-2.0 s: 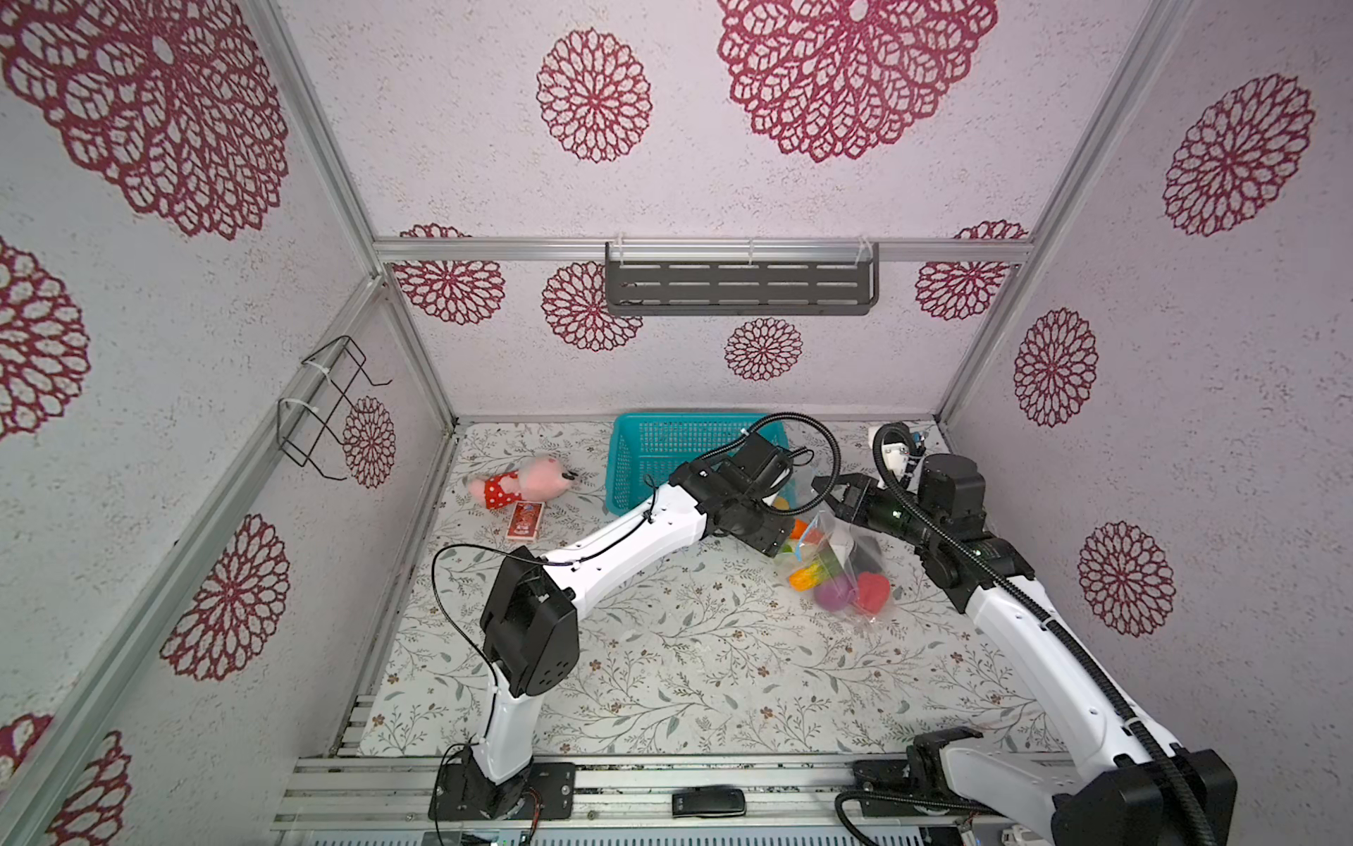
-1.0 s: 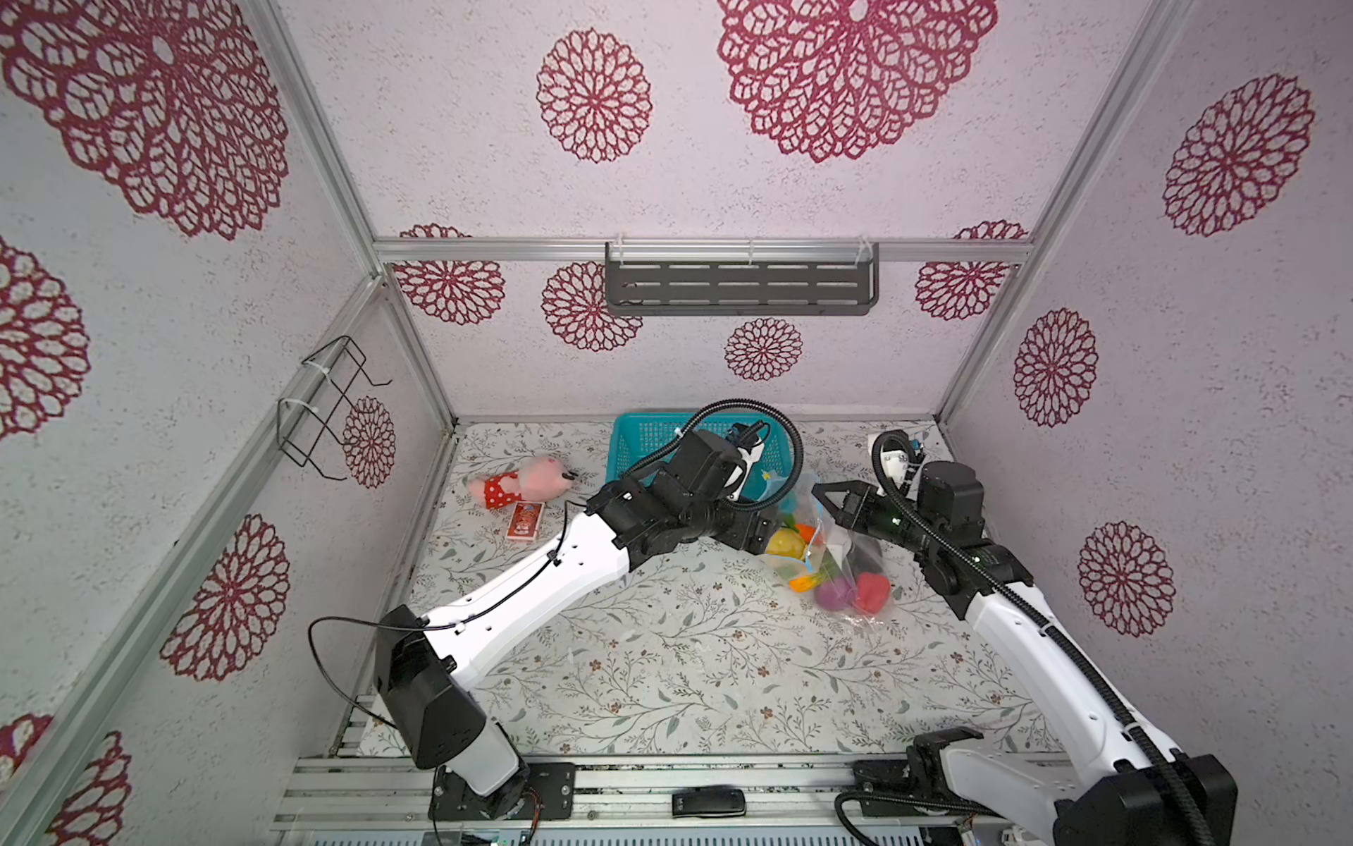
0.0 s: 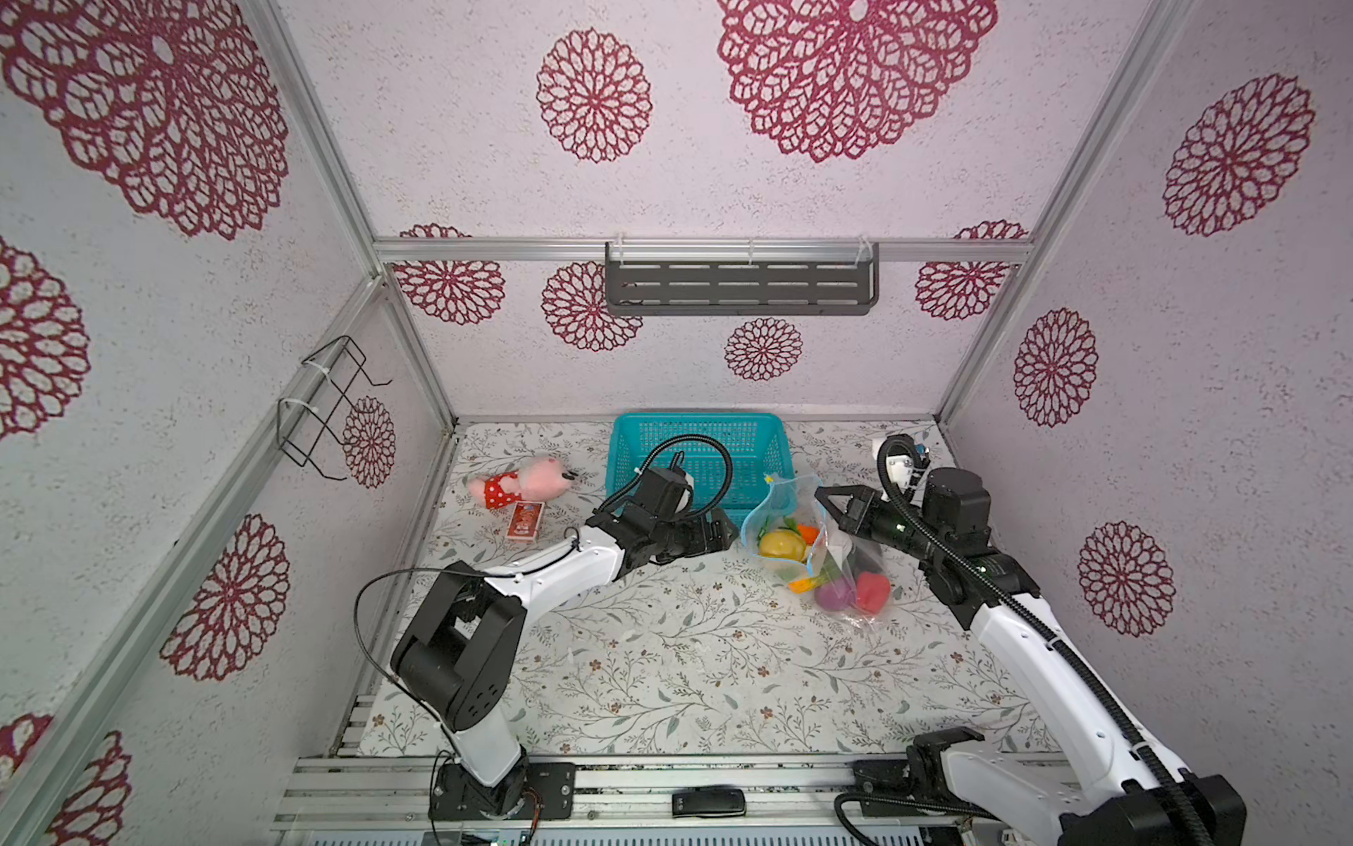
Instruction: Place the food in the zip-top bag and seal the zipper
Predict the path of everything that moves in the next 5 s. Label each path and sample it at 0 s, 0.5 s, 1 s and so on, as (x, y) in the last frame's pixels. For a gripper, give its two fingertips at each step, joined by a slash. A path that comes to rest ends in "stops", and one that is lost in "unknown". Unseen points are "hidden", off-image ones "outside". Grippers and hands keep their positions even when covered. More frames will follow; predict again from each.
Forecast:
clear zip-top bag with blue zipper: (818, 554) (818, 554) (818, 554) (818, 554) (819, 554) (798, 551) (760, 547) (722, 542) (686, 556) (667, 563) (676, 554)
teal plastic basket: (698, 461) (702, 455) (704, 438) (707, 429) stops
yellow toy potato: (780, 546) (782, 546) (782, 546) (782, 547) (785, 547) (772, 545) (749, 543) (726, 542) hidden hidden hidden
orange toy carrot: (805, 533) (808, 533) (808, 533) (808, 533) (809, 533) hidden hidden hidden hidden (632, 576) (643, 578)
white toy radish: hidden hidden hidden hidden hidden hidden hidden (664, 558) (634, 583) (621, 600) (647, 599)
purple toy onion: (833, 594) (833, 594) (833, 594) (833, 594) (833, 594) (800, 594) (746, 594) (692, 594) (663, 611) (660, 621) (689, 613)
small orange-yellow toy fruit: (803, 586) (803, 586) (803, 586) (803, 586) (805, 586) (783, 584) (746, 582) (709, 580) (690, 590) (681, 599) hidden
green leafy toy vegetable: (825, 565) (825, 565) (825, 565) (825, 565) (825, 565) (802, 564) (764, 562) (726, 561) (690, 573) (677, 578) (699, 569)
robot's left gripper: (693, 544)/(735, 532) (705, 513)/(739, 499) (709, 492)/(739, 477) (720, 477)/(747, 462) (714, 466)/(744, 460) (739, 523)/(764, 524) (755, 529)/(757, 530) (755, 499)/(756, 499) (696, 529)/(698, 529) (676, 515)/(678, 514) (675, 516)/(676, 516)
robot's right gripper: (818, 492)/(819, 492) (821, 495)/(821, 496) (823, 496)/(824, 496) (823, 497)/(824, 497) (825, 495)/(826, 495) (822, 492)/(823, 493) (820, 491)/(821, 491) (770, 476)/(771, 476) (730, 489)/(742, 483) (735, 570)/(748, 546) (732, 544)/(732, 543)

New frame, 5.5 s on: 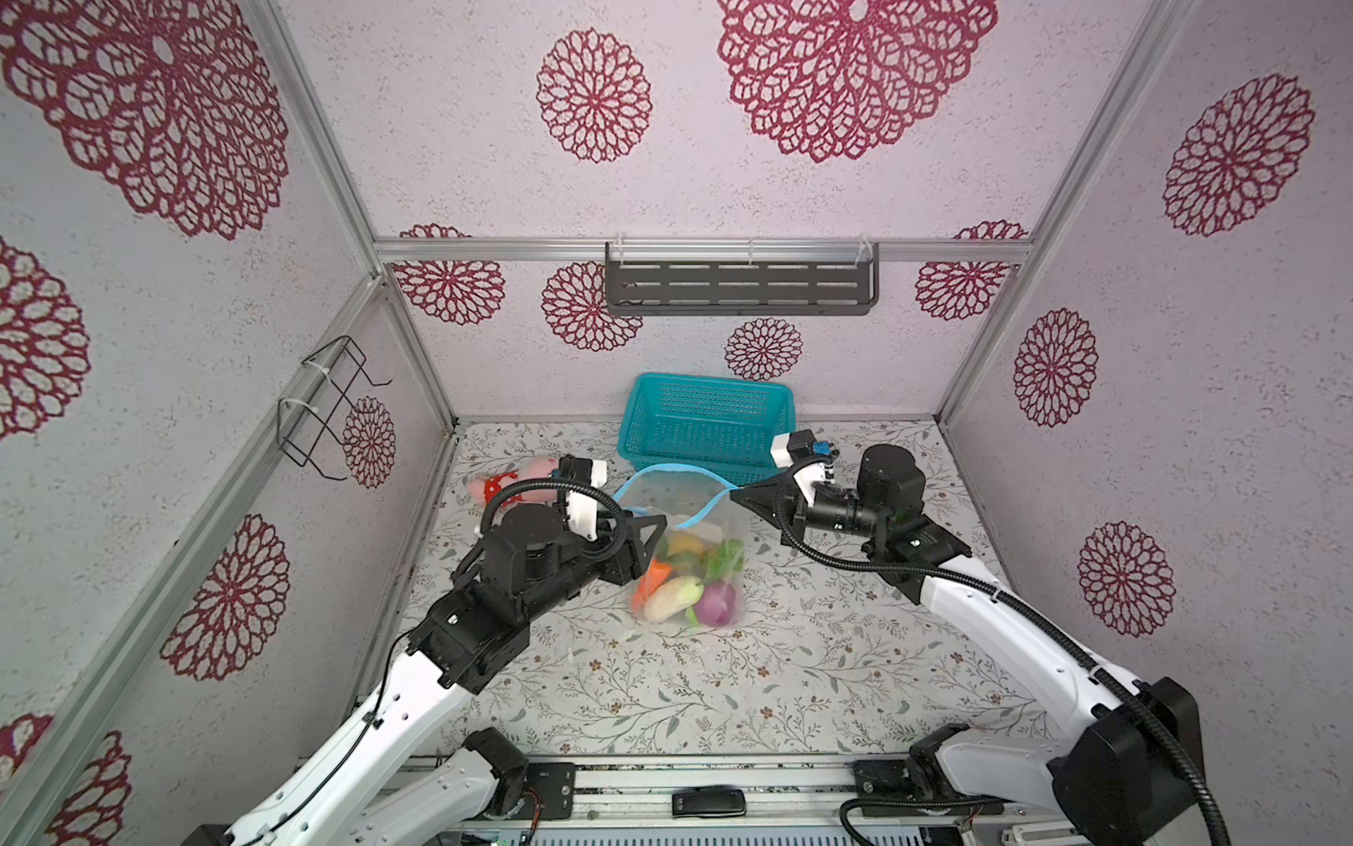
clear zip-top bag with blue zipper: (685, 546) (689, 548) (692, 543) (693, 540) (691, 546) (699, 561) stops
green leafy toy vegetable: (721, 560) (721, 558) (724, 555) (721, 552) (712, 558) (712, 575) (710, 583) stops
robot's left gripper: (632, 516)/(664, 521) (604, 552)/(634, 564) (622, 525)/(637, 532) (624, 512)/(625, 513) (630, 523)/(631, 523) (643, 534)/(643, 535) stops
robot's right gripper: (732, 494)/(732, 492) (750, 486)/(750, 485) (757, 479)/(757, 478) (758, 480)/(758, 478) (764, 494)/(770, 475) (684, 555)/(678, 496) (650, 548)/(646, 526) (639, 539)/(637, 527) (640, 534)/(639, 529) stops

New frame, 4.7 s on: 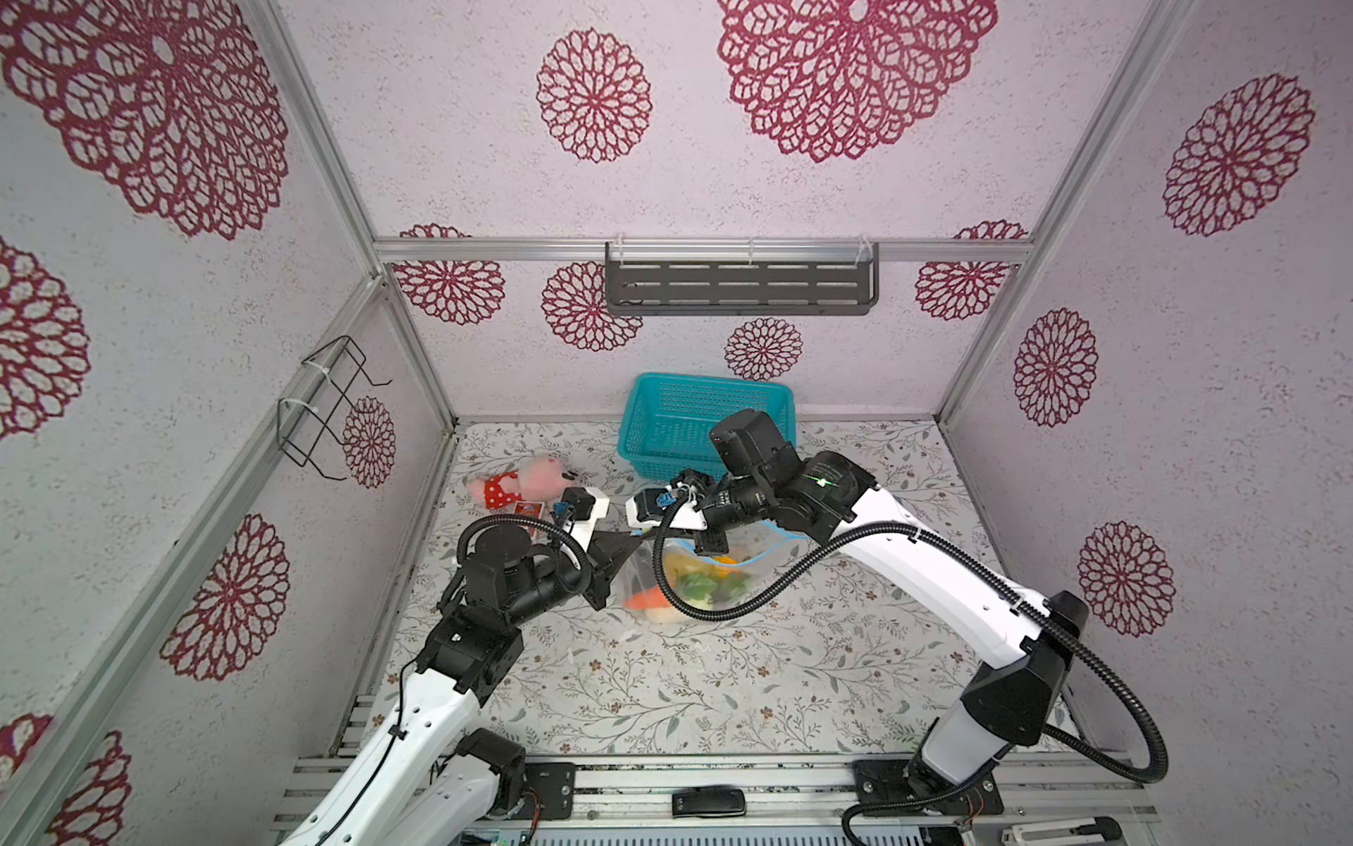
dark toy avocado: hidden hidden (645, 584) (645, 585) (645, 585) (645, 582) (645, 575) (642, 566) (641, 561) stops
robot's left gripper: (637, 535)/(638, 536) (634, 533)/(641, 539) (644, 510)/(659, 531) (666, 523)/(673, 535) (675, 529)/(676, 530) (660, 522)/(661, 523) (645, 517)/(646, 518) (612, 506)/(613, 507) (594, 500)/(595, 501) (601, 495)/(602, 496) (610, 493)/(611, 494)
robot's right gripper: (647, 534)/(646, 529) (655, 534)/(654, 529) (677, 530)/(676, 525) (677, 534)/(675, 529) (680, 531)/(679, 526) (675, 524)/(674, 519) (681, 518)/(680, 513) (708, 508)/(708, 503) (756, 509)/(756, 504) (750, 526)/(757, 491) (687, 510)/(688, 498)

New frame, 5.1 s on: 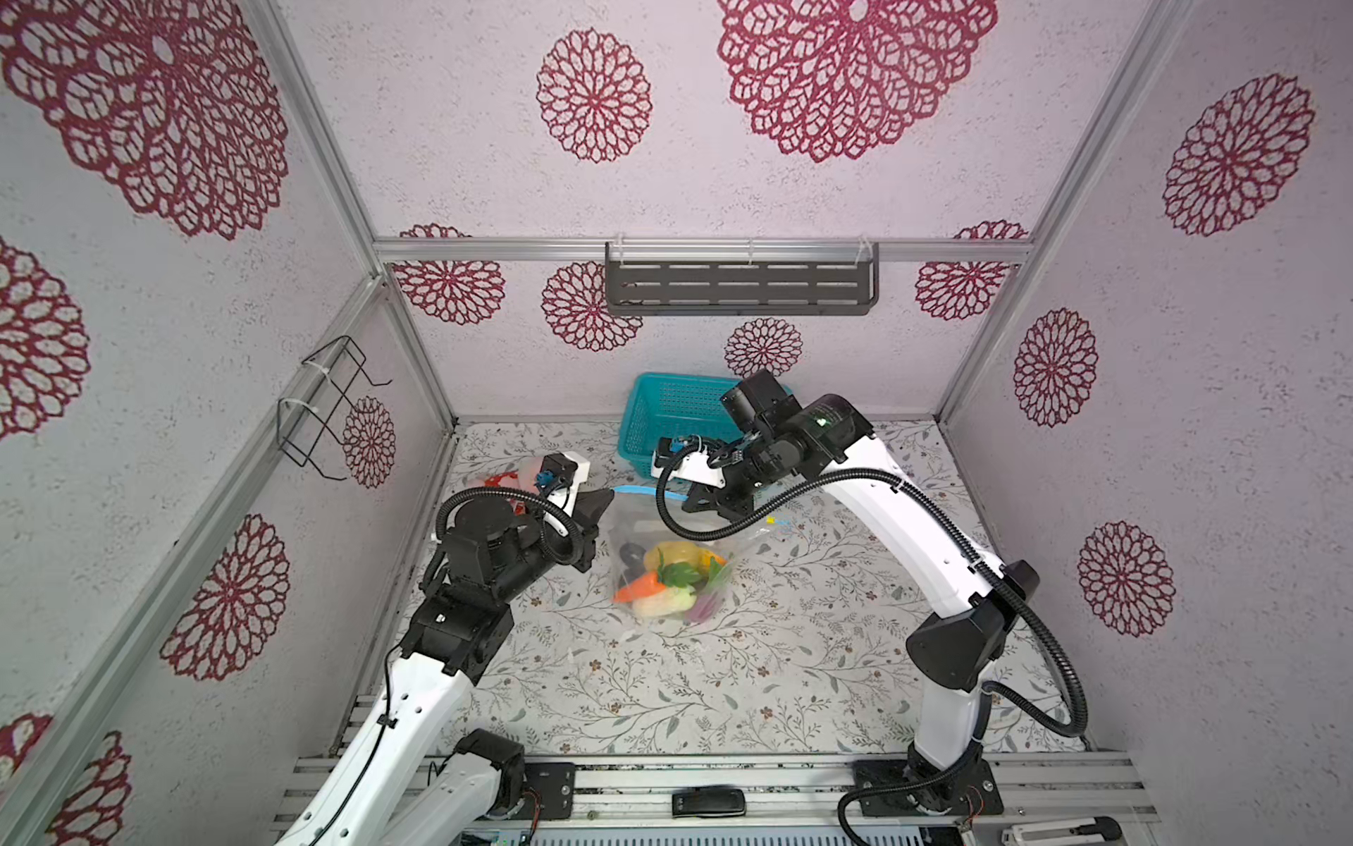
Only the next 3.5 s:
clear zip-top bag with blue zipper: (681, 554) (669, 564) (699, 571) (750, 582) (767, 591) stops
yellow toy potato: (674, 556) (667, 572) (690, 579) (760, 574) (797, 572) stops
orange toy carrot: (638, 588) (623, 586) (657, 564) (743, 546) (782, 545) stops
white toy radish: (664, 603) (640, 606) (652, 584) (722, 567) (762, 569) stops
purple toy onion: (702, 605) (670, 627) (660, 624) (702, 611) (723, 614) stops
red toy fruit: hidden hidden (657, 624) (678, 610) (690, 600) stops
small orange-yellow toy fruit: (710, 560) (695, 591) (693, 620) (736, 624) (761, 622) stops
green leafy toy vegetable: (681, 575) (667, 597) (698, 610) (767, 620) (796, 630) stops
dark toy avocado: (632, 554) hidden hidden (702, 558) stops
robot's left gripper: (610, 493)/(611, 494) (547, 460)/(607, 483) (522, 452)/(585, 458) (532, 525)/(589, 526) (482, 566)/(537, 559) (482, 531)/(533, 524) (471, 522)/(522, 511) (470, 523)/(521, 512)
robot's right gripper: (687, 509)/(687, 508) (664, 526)/(665, 525) (717, 521)/(718, 521) (831, 593)/(832, 595) (865, 527)/(896, 536) (871, 555)/(910, 557) (865, 532)/(917, 535) (864, 536)/(916, 539)

